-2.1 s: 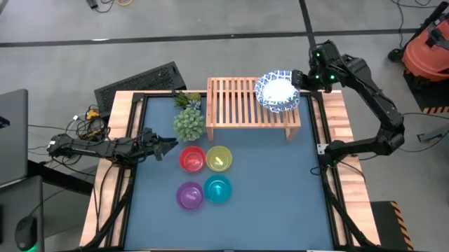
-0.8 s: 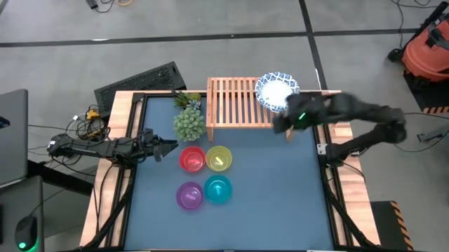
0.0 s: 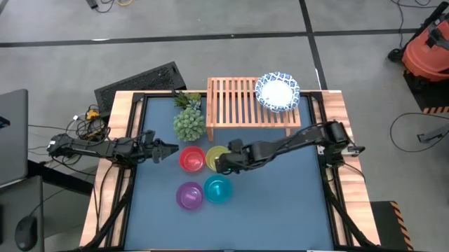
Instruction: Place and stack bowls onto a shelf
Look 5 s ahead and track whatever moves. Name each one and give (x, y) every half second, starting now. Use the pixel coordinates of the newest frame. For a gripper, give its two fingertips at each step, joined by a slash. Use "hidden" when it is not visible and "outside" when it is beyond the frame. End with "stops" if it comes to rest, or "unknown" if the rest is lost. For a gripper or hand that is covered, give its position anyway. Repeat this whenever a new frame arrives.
yellow bowl: (219, 159) (217, 157) (217, 157) (215, 160) (211, 163) (211, 130) (220, 101) (227, 96) (229, 96) stops
robot's right gripper: (225, 163)/(232, 161) (222, 163)/(229, 162) (224, 157)/(231, 157) (227, 159)/(228, 159) (223, 160)/(223, 160) (222, 126)/(223, 126) (230, 98)/(230, 98) (241, 94)/(241, 94) (241, 93)/(242, 93) (239, 92)/(244, 91) (234, 102)/(239, 99)

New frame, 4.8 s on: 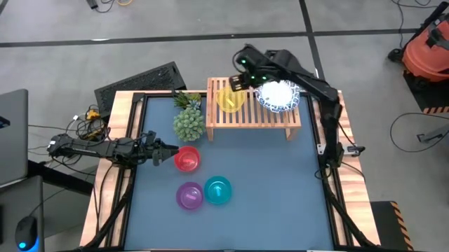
teal bowl: (217, 190) (217, 190) (217, 190) (217, 190) (217, 190) (217, 190) (220, 181) (225, 138) (229, 90) hidden hidden
robot's right gripper: (240, 86)/(245, 85) (227, 149)/(229, 143) (224, 184)/(225, 175) (224, 204)/(221, 196) (219, 207)/(216, 199) (218, 209)/(216, 202) (223, 200)/(223, 200) (217, 149)/(217, 149) (224, 101)/(224, 101) (229, 104)/(229, 104) (229, 102)/(229, 102)

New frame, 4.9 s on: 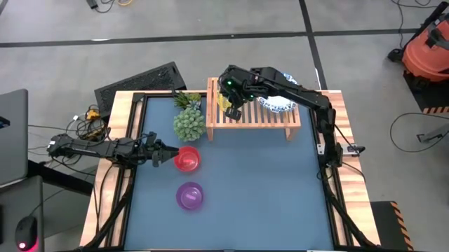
red bowl: (187, 159) (187, 159) (187, 159) (187, 159) (187, 159) (187, 159) (187, 158) (187, 155) (189, 154) (195, 152) (196, 149)
robot's right gripper: (229, 101)/(229, 100) (227, 107)/(227, 107) (227, 109)/(228, 105) (227, 106)/(229, 98) (206, 130)/(208, 121) (198, 166)/(195, 158) (196, 167)/(193, 160) (196, 169)/(193, 163) (197, 170)/(194, 164) (199, 164)/(199, 164) (200, 168)/(200, 168)

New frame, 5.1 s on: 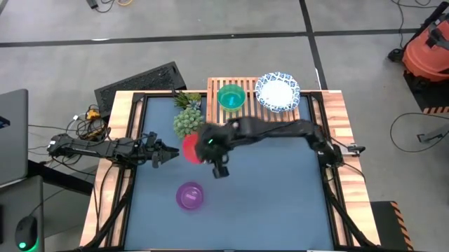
red bowl: (196, 148) (214, 119) (230, 94) (231, 97) stops
robot's right gripper: (200, 162)/(200, 161) (220, 102)/(220, 101) (227, 109)/(227, 108) (228, 110)/(229, 106) (227, 109)/(230, 100) (202, 136)/(204, 125) (192, 182)/(192, 172) (194, 193)/(196, 184) (191, 193)/(192, 183) (197, 210)/(197, 199) (199, 207)/(199, 196)

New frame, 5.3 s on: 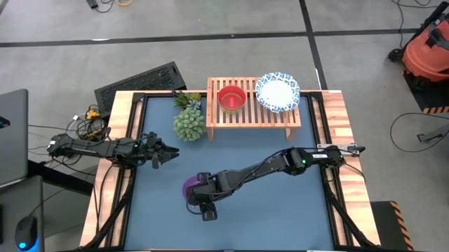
purple bowl: (196, 190) (200, 185) (203, 181) (203, 167) (222, 91) (231, 89) (233, 91) hidden hidden hidden (233, 95)
robot's right gripper: (199, 206)/(198, 196) (202, 206)/(202, 196) (205, 196)/(205, 195) (201, 182)/(201, 182) (214, 105)/(214, 105) (228, 99)/(228, 99) (228, 101)/(228, 101) (227, 103)/(228, 101) (227, 101)/(230, 94) (223, 99)/(227, 93) (223, 97)/(227, 92)

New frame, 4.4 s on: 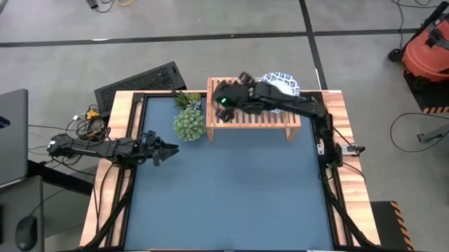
robot's left gripper: (178, 147)/(178, 150) (178, 147)/(178, 150) (178, 147)/(178, 150) (178, 146)/(178, 149) (175, 141)/(173, 146) (175, 146)/(172, 151) (174, 140)/(173, 144) (170, 139)/(167, 145) (176, 143)/(174, 148) (177, 147)/(176, 153) (177, 152)/(176, 158)
robot's right gripper: (225, 95)/(230, 89) (222, 100)/(226, 94) (222, 98)/(225, 93) (247, 105)/(251, 98) (297, 101)/(302, 96) (306, 127)/(308, 123) (310, 163)/(306, 155) (300, 132)/(299, 125) (306, 131)/(305, 126) (290, 144)/(289, 139) (282, 152)/(282, 147)

